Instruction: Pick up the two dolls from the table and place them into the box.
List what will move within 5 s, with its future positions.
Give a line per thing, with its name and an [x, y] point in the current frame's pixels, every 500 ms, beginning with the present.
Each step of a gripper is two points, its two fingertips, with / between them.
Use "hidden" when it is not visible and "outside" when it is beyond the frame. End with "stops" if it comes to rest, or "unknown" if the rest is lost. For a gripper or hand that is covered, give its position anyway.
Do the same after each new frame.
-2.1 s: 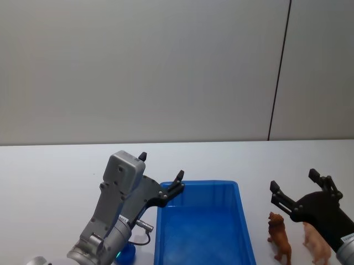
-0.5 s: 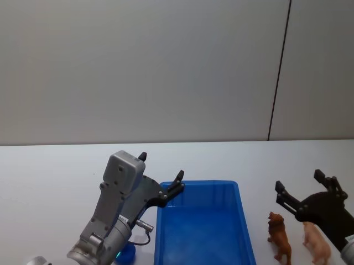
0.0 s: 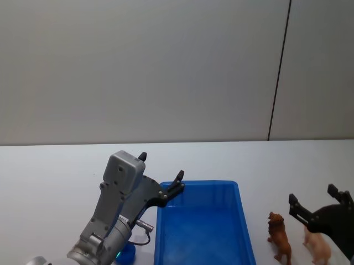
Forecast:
pink toy pig: [317, 243] [317, 243] [317, 243] [316, 241] [309, 221] [302, 196] [251, 216] [200, 236] [180, 244] stops
robot's right gripper: [290, 197]/[327, 187] [294, 218]/[330, 209] [293, 234]/[329, 227] [298, 242]/[321, 238] [301, 233]/[314, 230] [293, 201]/[307, 198] [261, 189]/[274, 184] [218, 206]/[234, 197] [206, 217]/[235, 201] [234, 211]/[266, 197] [263, 219]/[298, 208]

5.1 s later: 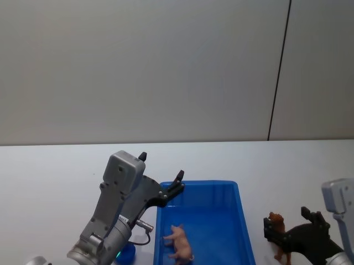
brown toy lion: [279, 237] [279, 237] [280, 234] [280, 231] [266, 205] [230, 200] [207, 225] [202, 225] stops
robot's left gripper: [144, 155]/[179, 173] [144, 155]/[179, 173] [144, 155]/[179, 173] [144, 155]/[179, 173] [144, 155]/[179, 173] [144, 155]/[179, 173] [144, 155]/[179, 173] [144, 155]/[179, 173] [144, 155]/[179, 173] [131, 164]/[166, 180] [111, 186]/[146, 200]
robot's right gripper: [266, 223]/[301, 211] [268, 240]/[302, 230] [269, 245]/[290, 239] [276, 241]/[287, 238] [263, 213]/[274, 210] [225, 197]/[235, 192] [207, 196]/[231, 186] [226, 191]/[260, 179] [253, 192]/[289, 183] [262, 193]/[299, 185] [264, 194]/[301, 185]

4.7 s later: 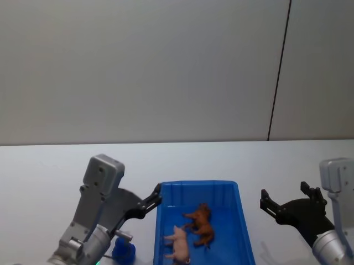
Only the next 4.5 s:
round blue toy: [124, 251] [124, 251] [124, 251] [123, 250] [121, 248] [124, 241] [140, 216] [149, 202] hidden hidden
robot's left gripper: [121, 172]/[156, 187] [107, 196]/[142, 209] [103, 215]/[137, 228] [108, 228]/[135, 238] [115, 234]/[127, 239] [118, 228]/[126, 230] [133, 201]/[139, 203] [161, 184]/[167, 188] [184, 180]/[203, 198] [189, 179]/[216, 207]

